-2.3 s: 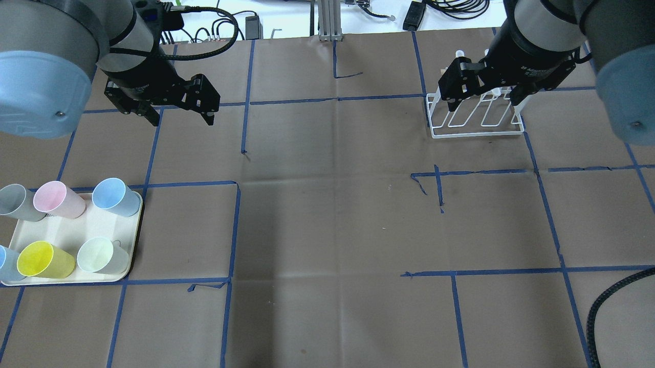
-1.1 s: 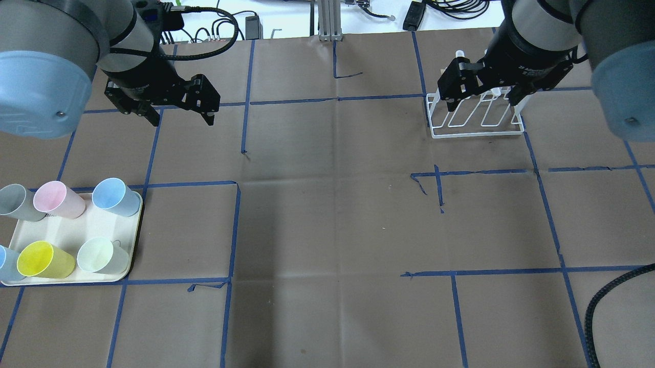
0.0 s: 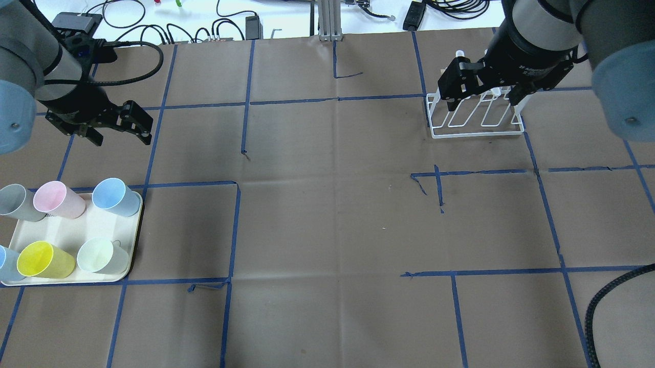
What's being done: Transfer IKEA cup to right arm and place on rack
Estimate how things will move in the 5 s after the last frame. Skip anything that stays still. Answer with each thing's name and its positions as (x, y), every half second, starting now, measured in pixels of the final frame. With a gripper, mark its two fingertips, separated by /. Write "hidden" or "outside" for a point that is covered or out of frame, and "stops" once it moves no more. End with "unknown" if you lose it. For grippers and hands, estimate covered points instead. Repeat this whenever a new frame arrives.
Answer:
light blue cup: (116, 197) (116, 197) (116, 197) (116, 197) (116, 198) (117, 200) (117, 202) (106, 192) (82, 172) (74, 144) (122, 88)
robot's left gripper: (103, 143)/(148, 141) (74, 153)/(117, 151) (81, 165)/(121, 163) (100, 183)/(137, 180) (110, 195)/(146, 193) (114, 202)/(149, 199) (127, 203)/(139, 202) (129, 199)/(130, 199) (104, 182)/(106, 182) (80, 139)/(82, 139) (131, 81)/(133, 80)

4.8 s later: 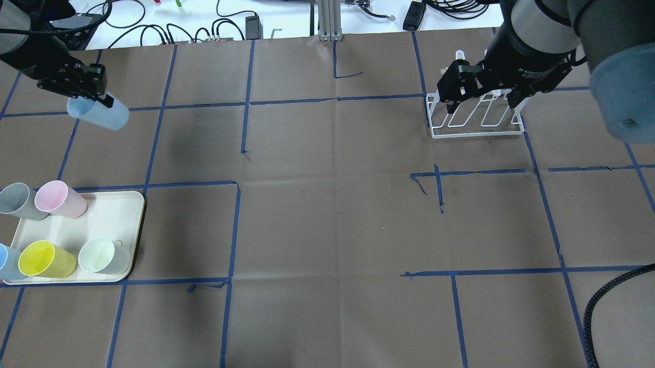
light blue cup: (98, 111) (159, 50) (228, 20) (280, 44) (315, 58) (332, 65) stops
robot's left gripper: (111, 104)/(112, 104) (165, 45)/(166, 45) (235, 23)/(236, 24) (288, 58)/(289, 59) (318, 70)/(319, 71) (335, 77)/(336, 78) stops
robot's right gripper: (450, 109)/(506, 104) (450, 109)/(506, 105) (452, 108)/(508, 104) (436, 94)/(489, 105) (417, 95)/(459, 125) (409, 102)/(434, 147) (406, 105)/(418, 154) (388, 85)/(394, 135) (385, 81)/(390, 129) (379, 63)/(387, 109) (357, 55)/(367, 100)

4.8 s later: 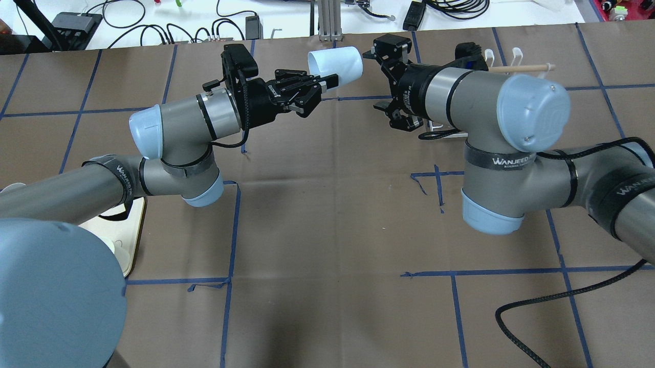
light blue cup: (335, 66) (335, 66) (335, 66) (335, 66) (335, 67) (334, 68) (334, 70) (334, 67) (343, 56) (375, 42) (428, 28)
robot's left gripper: (337, 77)/(337, 78) (337, 77)/(337, 77) (337, 77)/(337, 78) (337, 77)/(338, 78) (337, 77)/(337, 78) (337, 77)/(337, 77) (334, 72)/(337, 75) (320, 64)/(338, 81) (281, 67)/(297, 83) (247, 59)/(264, 69) (218, 40)/(241, 35)
robot's right gripper: (368, 56)/(377, 102) (350, 53)/(361, 98) (346, 47)/(357, 92) (340, 44)/(352, 88) (337, 45)/(348, 86) (335, 50)/(343, 82) (334, 50)/(343, 83) (333, 49)/(342, 81) (339, 38)/(347, 71) (376, 19)/(384, 51) (426, 5)/(446, 25)

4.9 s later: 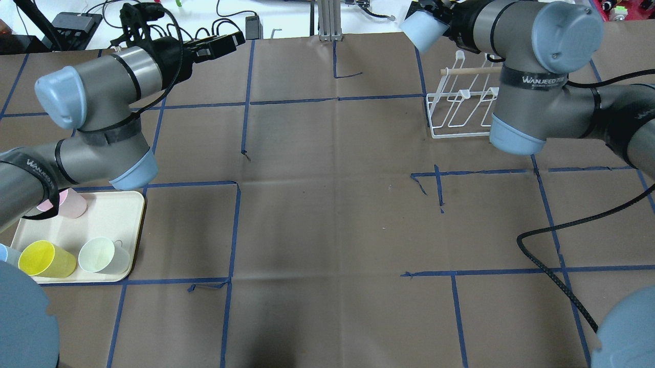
light blue cup: (424, 29) (458, 22) (469, 29) (466, 34) (461, 44) (455, 57) (454, 62) (453, 65) hidden hidden hidden
robot's left gripper: (220, 41)/(243, 37) (208, 57)/(242, 48) (176, 98)/(224, 92) (156, 115)/(208, 113) (148, 146)/(200, 146) (90, 196)/(142, 196) (38, 239)/(91, 237) (50, 245)/(97, 243) (81, 243)/(121, 241) (95, 248)/(132, 246) (94, 258)/(130, 257)
robot's right gripper: (420, 6)/(439, 28) outside/(482, 6) (465, 7)/(493, 13) (461, 14)/(489, 17) (457, 25)/(484, 28) (452, 33)/(480, 36) (448, 32)/(485, 36) (440, 13)/(478, 16) outside outside/(408, 10) outside/(383, 31)

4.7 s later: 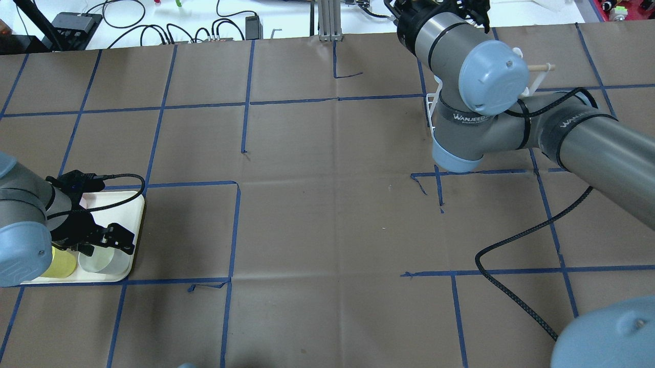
pale whitish-green cup: (103, 256) (98, 254) (93, 252) (63, 212) (46, 127) (112, 68) (192, 29) (252, 22) (285, 40) (313, 52) (325, 53)
robot's left gripper: (95, 253)/(132, 251) (94, 259)/(129, 257) (108, 256)/(112, 255) (75, 212)/(76, 212) (52, 122)/(53, 122) (117, 58)/(117, 58) (189, 30)/(189, 29) (250, 32)/(251, 32) (280, 56)/(281, 56) (312, 68)/(313, 69) (322, 68)/(322, 69)
robot's right gripper: outside/(396, 18) outside/(382, 39) (374, 2)/(383, 46) (375, 0)/(383, 45) (375, 2)/(384, 46) (374, 4)/(383, 48) (374, 5)/(383, 49) (376, 4)/(380, 51) (376, 6)/(379, 52) (372, 11)/(376, 56) (356, 27)/(362, 71)

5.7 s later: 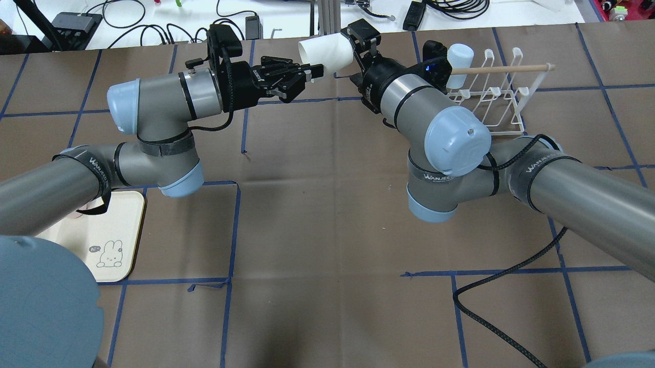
robot's left gripper: (322, 68)/(323, 69) (322, 68)/(323, 68) (322, 67)/(323, 68) (322, 67)/(322, 67) (322, 66)/(322, 67) (322, 66)/(322, 67) (322, 66)/(322, 67) (322, 66)/(322, 66) (316, 59)/(322, 64) (296, 51)/(314, 65) (240, 40)/(256, 54)
robot's right gripper: (347, 31)/(354, 74) (339, 25)/(347, 68) (333, 27)/(342, 69) (331, 27)/(340, 69) (331, 25)/(339, 67) (330, 23)/(339, 66) (328, 22)/(337, 61) (327, 28)/(333, 57) stops

